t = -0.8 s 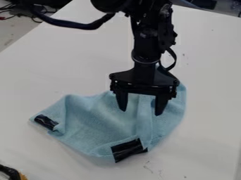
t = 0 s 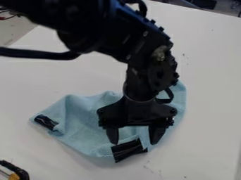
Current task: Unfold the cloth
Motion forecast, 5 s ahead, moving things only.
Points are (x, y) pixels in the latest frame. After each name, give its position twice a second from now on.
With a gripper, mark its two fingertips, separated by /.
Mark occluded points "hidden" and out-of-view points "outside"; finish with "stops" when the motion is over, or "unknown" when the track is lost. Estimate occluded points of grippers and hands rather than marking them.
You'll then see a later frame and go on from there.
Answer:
light blue cloth with black taped corners: (117, 120) (117, 120) (118, 118) (120, 116) (125, 114) (128, 114) (129, 113) (130, 110) (132, 108) (133, 105) (133, 100)
black robot gripper: (114, 144)/(153, 144) (107, 160)/(143, 156) (108, 158)/(141, 154) (113, 152)/(137, 149) (117, 149)/(131, 147) (120, 148)/(129, 147) (122, 149)/(130, 148) (125, 122)/(132, 121) (128, 95)/(134, 95) (131, 69)/(136, 68) (126, 61)/(131, 60)

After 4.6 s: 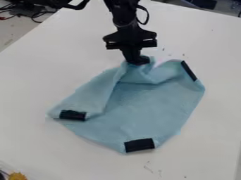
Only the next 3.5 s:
light blue cloth with black taped corners: (133, 104) (132, 99) (132, 94) (130, 88) (130, 85) stops
black robot gripper: (131, 63)/(137, 63) (125, 60)/(130, 59) (118, 57)/(123, 56) (114, 53)/(118, 52) (114, 41)/(130, 41) (115, 31)/(136, 32) (119, 35)/(143, 39) (105, 49)/(134, 52)

